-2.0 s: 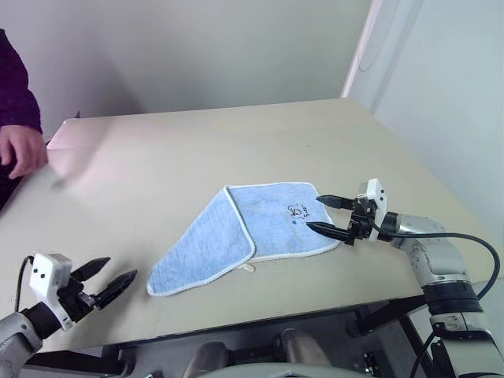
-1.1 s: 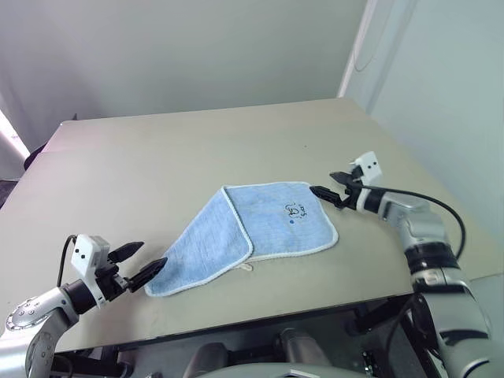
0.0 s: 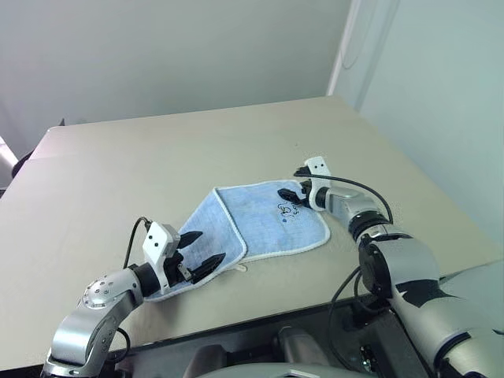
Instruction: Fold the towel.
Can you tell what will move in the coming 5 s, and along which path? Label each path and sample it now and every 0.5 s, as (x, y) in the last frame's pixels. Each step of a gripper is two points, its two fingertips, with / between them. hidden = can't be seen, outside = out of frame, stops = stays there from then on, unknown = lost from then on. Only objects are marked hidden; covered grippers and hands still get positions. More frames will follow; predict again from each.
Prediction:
light blue towel: (239, 230) (239, 230) (239, 230) (239, 230) (241, 230) (241, 231) (237, 197) (233, 163) (233, 206) (233, 254) (229, 245)
left gripper: (202, 232)/(226, 253) (194, 233)/(218, 254) (221, 234)/(244, 254) (232, 235)/(248, 249) (224, 240)/(228, 242) (198, 224)/(200, 226) (172, 193)/(174, 195) (146, 162)/(148, 164) (140, 220)/(143, 222) (133, 283)/(136, 286) (132, 243)/(135, 244)
right gripper: (298, 183)/(277, 191) (295, 183)/(293, 187) (291, 186)/(288, 189) (296, 187)/(294, 189) (297, 187)/(295, 189) (297, 187)/(295, 189) (309, 161)/(306, 163) (321, 134)/(318, 136) (330, 184)/(328, 187) (345, 246)/(343, 250) (320, 211)/(317, 214)

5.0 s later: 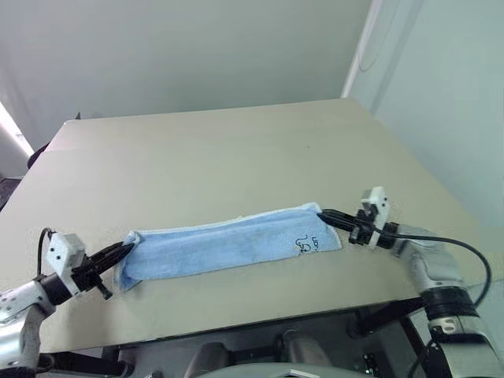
light blue towel: (229, 245) (227, 245) (225, 245) (223, 245) (219, 245) (213, 246) (257, 241) (256, 241) (245, 244) (235, 247) (235, 247)
left gripper: (132, 243)/(135, 244) (127, 235)/(141, 243) (125, 223)/(147, 235) (159, 227)/(177, 245) (180, 229)/(195, 250) (180, 228)/(195, 249) (165, 239)/(180, 258) (159, 234)/(176, 252) stops
right gripper: (320, 211)/(317, 214) (320, 202)/(310, 211) (322, 203)/(311, 216) (318, 219)/(319, 233) (311, 227)/(319, 239) (301, 224)/(304, 227) (361, 213)/(364, 217) (339, 206)/(341, 209) (282, 226)/(283, 229) (246, 245)/(246, 250) (246, 228)/(243, 246)

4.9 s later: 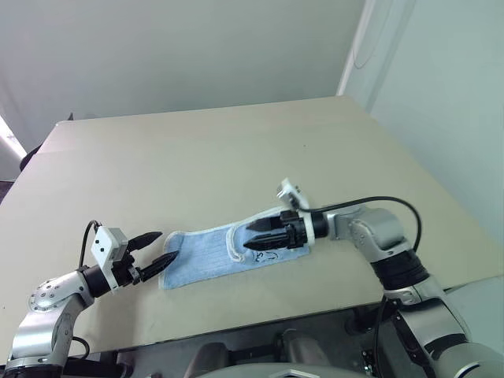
light blue towel: (235, 247) (235, 247) (235, 247) (235, 247) (235, 250) (202, 256) (185, 255) (206, 247) (219, 248) (222, 247) (223, 248)
left gripper: (162, 232)/(179, 251) (159, 232)/(177, 250) (151, 241)/(169, 255) (160, 254)/(176, 261) (169, 255)/(182, 258) (134, 262)/(140, 264) (127, 252)/(130, 254) (188, 227)/(190, 229) (231, 235)/(234, 237) (235, 227)/(238, 230) (224, 214)/(231, 221)
right gripper: (246, 228)/(243, 245) (246, 229)/(245, 249) (246, 229)/(246, 253) (249, 212)/(236, 235) (251, 207)/(238, 228) (255, 207)/(242, 226) (257, 208)/(243, 226) (274, 207)/(258, 223) (298, 207)/(280, 219) stops

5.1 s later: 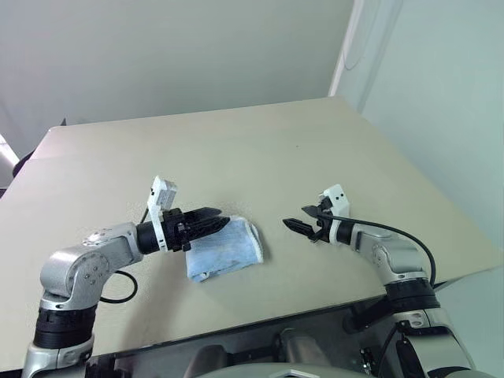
light blue towel: (224, 248) (226, 249) (230, 247) (228, 248) (224, 248) (220, 249) (240, 236) (275, 214) (295, 202) stops
left gripper: (222, 211)/(230, 219) (237, 232)/(246, 245) (242, 227)/(251, 239) (220, 223)/(228, 239) (210, 223)/(219, 239) (206, 226)/(214, 242) (200, 223)/(210, 239) (196, 216)/(205, 231) (192, 211)/(201, 225) (190, 213)/(200, 227) (185, 215)/(195, 228)
right gripper: (301, 208)/(283, 220) (302, 207)/(283, 220) (290, 206)/(276, 214) (257, 231)/(262, 235) (238, 236)/(244, 240) (221, 243)/(226, 246) (242, 237)/(245, 239) (279, 218)/(282, 220) (300, 204)/(304, 207) (305, 197)/(311, 204) (330, 181)/(320, 194)

